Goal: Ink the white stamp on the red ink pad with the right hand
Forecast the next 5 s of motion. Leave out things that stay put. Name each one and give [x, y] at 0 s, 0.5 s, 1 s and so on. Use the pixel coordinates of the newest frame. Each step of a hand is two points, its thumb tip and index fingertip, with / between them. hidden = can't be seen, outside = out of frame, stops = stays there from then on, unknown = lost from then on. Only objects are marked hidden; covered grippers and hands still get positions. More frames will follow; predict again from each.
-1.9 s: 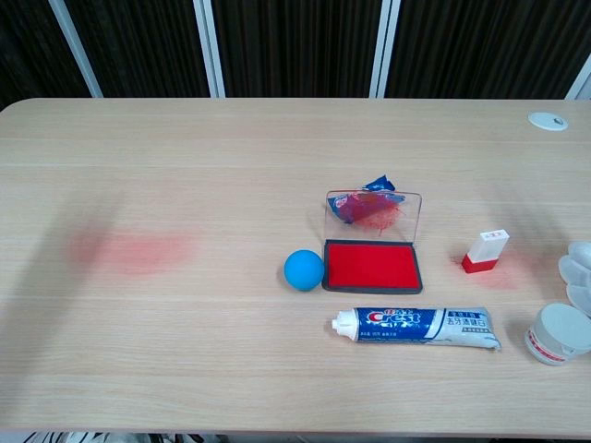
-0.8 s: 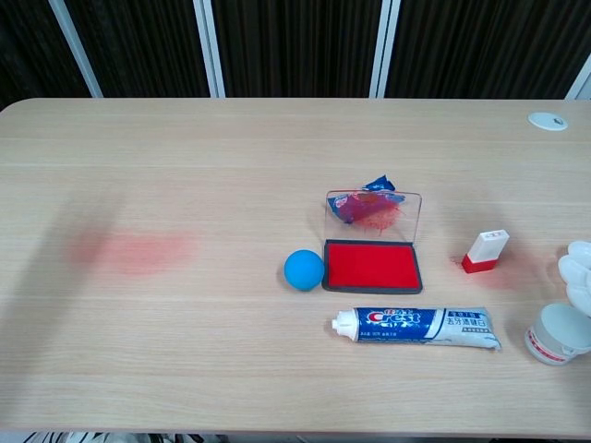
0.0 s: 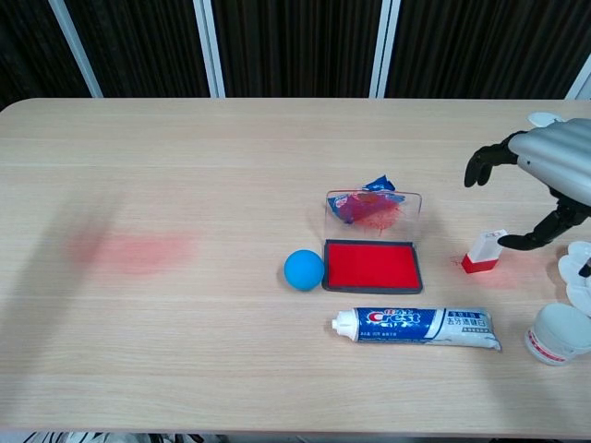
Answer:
white stamp with red base: [485, 251] [485, 251] [485, 251] [485, 251] [485, 252] [485, 253] [481, 248] [474, 244] [452, 241] [415, 242] [387, 245]
right robot hand: [501, 241]/[468, 184] [492, 260]/[467, 215] [489, 266]/[471, 232] [489, 266]/[475, 240] [487, 261]/[476, 241] [485, 263]/[475, 244] [480, 257]/[471, 238] [471, 252]/[463, 234] [449, 251]/[440, 231] [412, 252]/[403, 232] [383, 254]/[375, 234]

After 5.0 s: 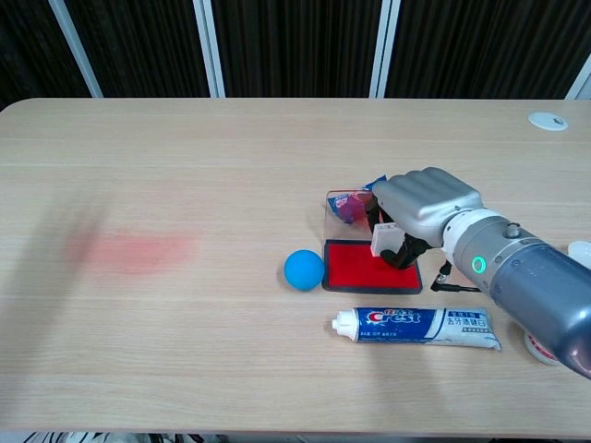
white stamp with red base: [387, 245] [378, 239] [375, 244] [372, 247] [371, 248] [370, 240] [370, 245] [370, 249] [375, 233] [418, 219] [459, 224]
right robot hand: [383, 254]/[375, 234] [374, 247]/[368, 228] [371, 252]/[365, 232] [368, 255]/[363, 235] [367, 256]/[361, 236] [366, 248]/[360, 228] [366, 253]/[360, 233] [365, 257]/[360, 237] [370, 242]/[364, 221] [413, 229]/[407, 209] [455, 233]/[450, 214]

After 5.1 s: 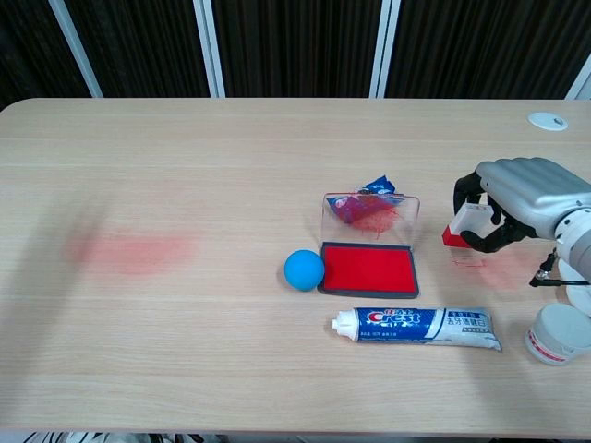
white stamp with red base: [467, 225] [466, 235] [466, 242] [468, 244] [468, 245] stops
right robot hand: [463, 234]/[458, 215] [462, 244]/[457, 224] [462, 249]/[458, 231] [464, 252]/[459, 233] [464, 253]/[459, 234] [464, 254]/[460, 235] [465, 256]/[459, 236] [465, 257]/[459, 238] [467, 262]/[457, 243] [467, 269]/[441, 196] [494, 242]/[461, 141]

